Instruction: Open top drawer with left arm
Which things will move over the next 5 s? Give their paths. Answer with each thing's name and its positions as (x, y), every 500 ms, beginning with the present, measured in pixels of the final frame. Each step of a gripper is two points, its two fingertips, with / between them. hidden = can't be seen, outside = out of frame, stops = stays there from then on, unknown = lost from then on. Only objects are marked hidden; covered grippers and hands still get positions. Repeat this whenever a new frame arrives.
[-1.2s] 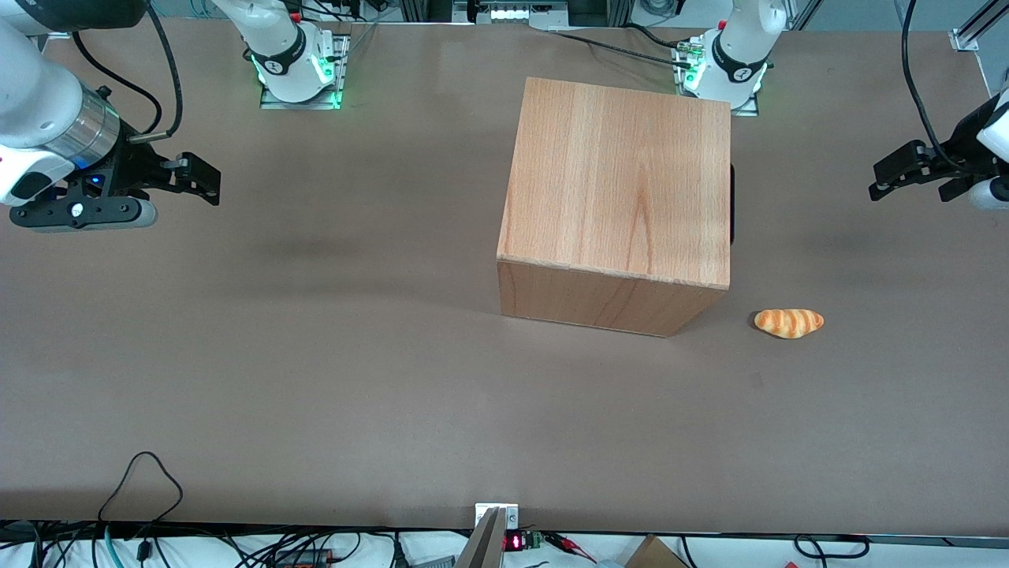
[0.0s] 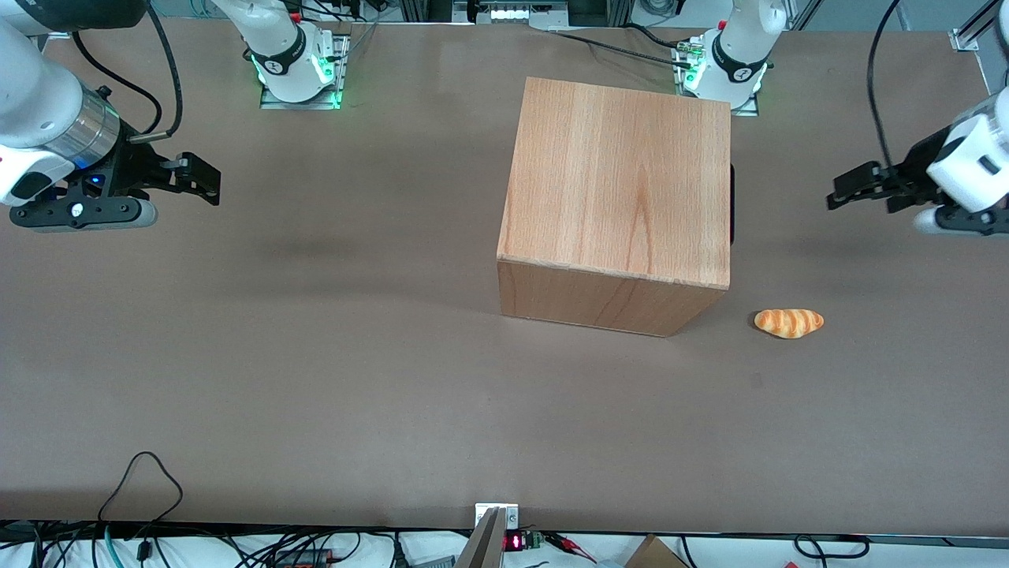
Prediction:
wooden top drawer with black handle: (646, 208) (646, 208) (646, 208) (646, 208) (646, 208) (660, 210) (686, 212) (714, 214) (749, 218) (759, 219) (769, 220)
gripper: (830, 203)/(885, 207) (765, 222)/(810, 227) (736, 225)/(779, 230) (729, 224)/(771, 230) (725, 225)/(767, 232) (736, 229)/(777, 235) (768, 236)/(809, 241) (796, 241)/(837, 245) (830, 245)/(871, 248) (855, 249)/(895, 250) (881, 247)/(924, 249)

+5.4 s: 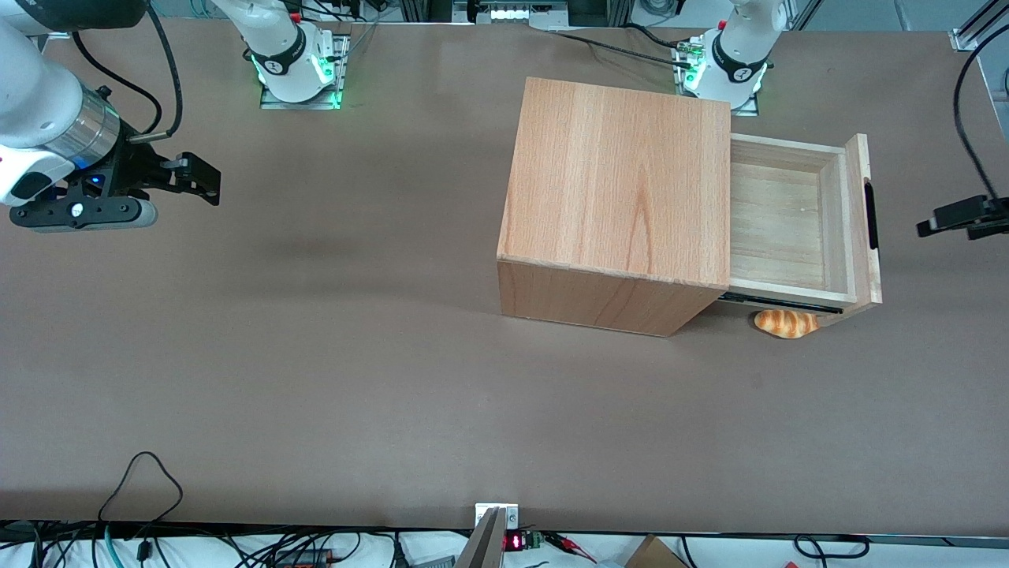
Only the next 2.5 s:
gripper: (921, 231)/(968, 234) (933, 223)/(992, 228) (892, 219)/(956, 228) (893, 210)/(959, 217) (887, 203)/(956, 208) (890, 201)/(959, 204)

